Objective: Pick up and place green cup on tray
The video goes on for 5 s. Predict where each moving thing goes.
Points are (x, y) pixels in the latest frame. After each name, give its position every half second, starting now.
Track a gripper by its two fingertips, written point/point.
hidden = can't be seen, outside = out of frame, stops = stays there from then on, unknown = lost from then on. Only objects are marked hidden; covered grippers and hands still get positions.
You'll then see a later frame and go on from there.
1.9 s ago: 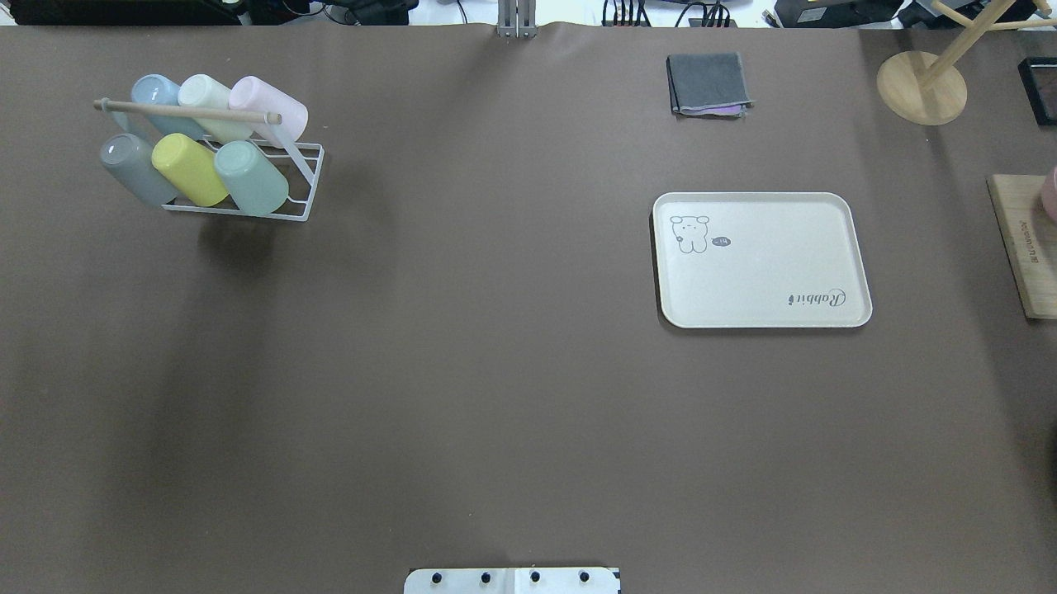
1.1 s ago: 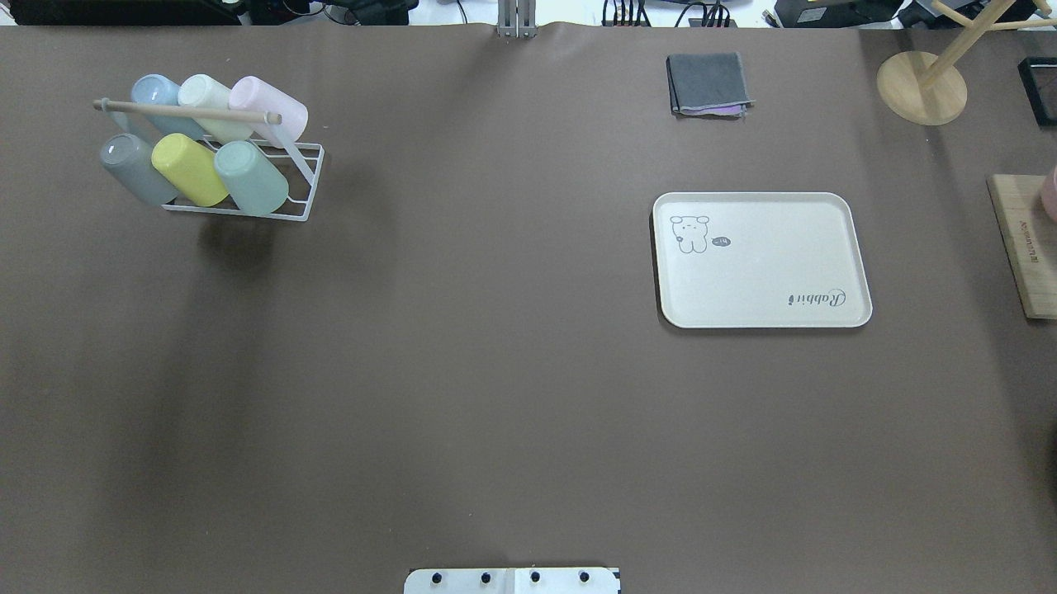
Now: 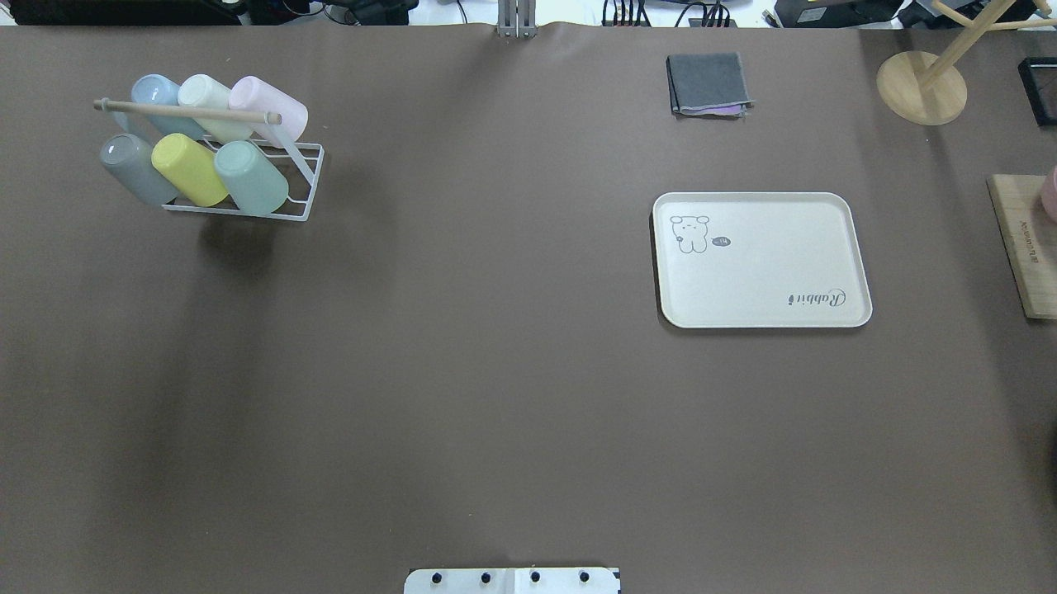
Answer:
robot's left gripper: outside outside outside outside outside (106, 181)/(186, 178) (238, 225)/(308, 254) (256, 238)/(293, 308) (264, 226)/(261, 296) (253, 197)/(215, 248) (263, 198)/(207, 231)
robot's right gripper: outside outside outside outside (1041, 235)/outside (906, 215)/(956, 215) (834, 199)/(881, 200) (829, 204)/(873, 207) (841, 218)/(884, 222) (839, 241)/(879, 246) (821, 255)/(854, 259)

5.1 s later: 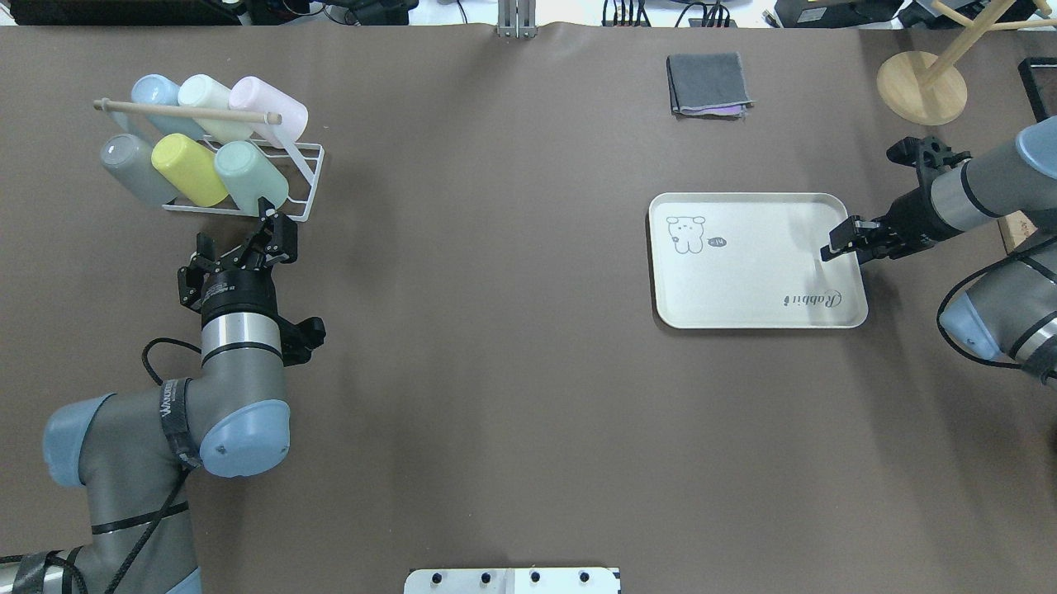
green cup: (251, 177) (251, 177) (251, 177) (251, 177) (247, 176) (244, 175) (240, 168) (235, 161) (227, 147) (216, 133) (203, 108)
white rabbit tray: (756, 261) (751, 261) (746, 261) (740, 261) (733, 260) (709, 253) (643, 263) (577, 273) (534, 276) (515, 277) (499, 278)
robot's left gripper: (264, 202)/(208, 233) (260, 206)/(202, 234) (279, 202)/(218, 226) (276, 189)/(216, 213) (275, 175)/(216, 199) (274, 169)/(215, 193) (271, 165)/(215, 187) (263, 157)/(219, 174) (254, 134)/(210, 152) (247, 123)/(200, 142) (233, 94)/(180, 109)
robot's right gripper: (821, 255)/(852, 260) (834, 259)/(839, 260) (834, 260)/(839, 261) (825, 263)/(833, 264) (827, 262)/(830, 263) (805, 252)/(808, 253) (737, 247)/(740, 248) (667, 262)/(670, 263) (633, 264)/(637, 264) (615, 264)/(619, 264) (594, 267)/(598, 267)

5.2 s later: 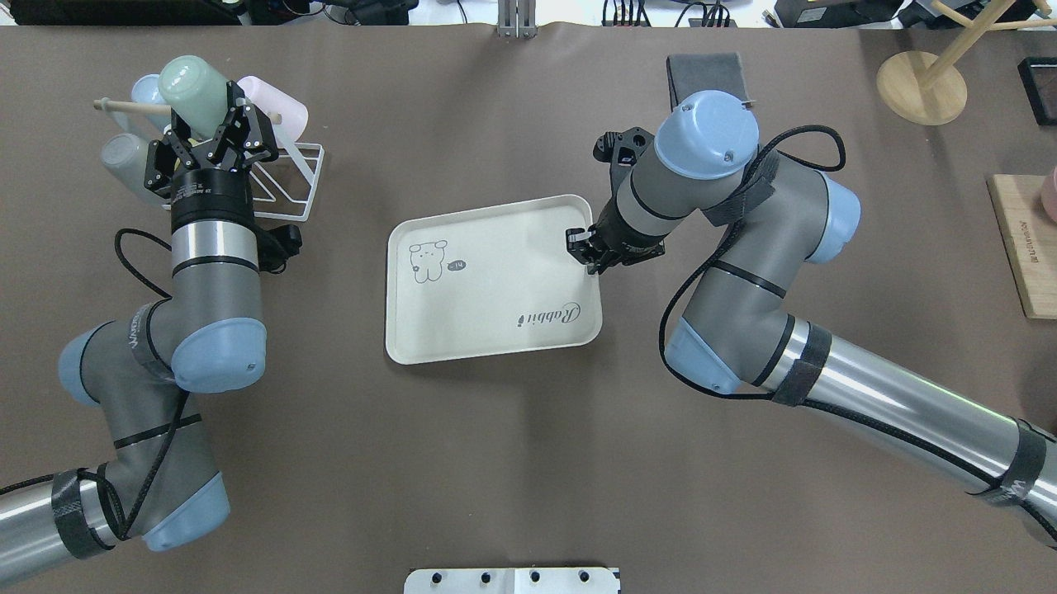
green cup: (196, 96) (286, 126) (376, 155) (448, 183) (492, 213) (518, 232) (529, 241) (526, 244) stops
white rabbit tray: (492, 279) (498, 286) (504, 293) stops
robot's left gripper: (236, 87)/(187, 105) (289, 110)/(266, 142) (374, 125)/(374, 169) (442, 160)/(462, 208) (489, 196)/(513, 243) (511, 229)/(533, 268) (524, 234)/(548, 267) (516, 234)/(540, 266) (514, 240)/(538, 271) stops
robot's right gripper: (592, 269)/(595, 269) (596, 277)/(599, 278) (604, 284)/(609, 284) (596, 284)/(620, 286) (601, 287)/(659, 291) (657, 274)/(715, 276) (779, 242)/(842, 235) (960, 236)/(1031, 229) outside outside outside

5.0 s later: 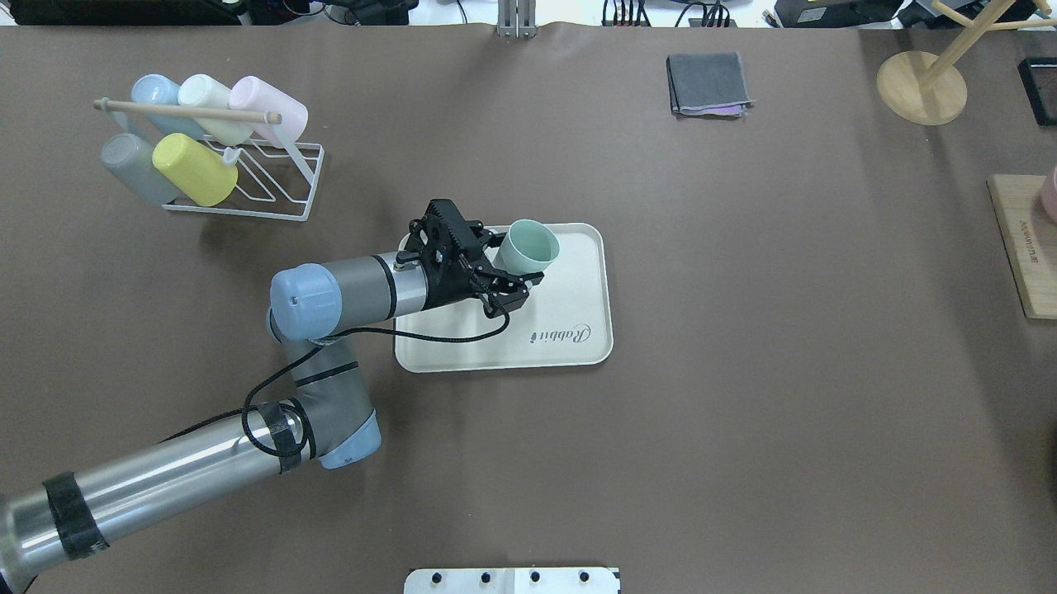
robot's left gripper: (517, 241)/(541, 277) (513, 236)/(543, 283) (526, 228)/(558, 277) (562, 201)/(600, 255) (541, 127)/(592, 181) (349, 46)/(413, 96) (97, 44)/(172, 66) outside outside outside outside

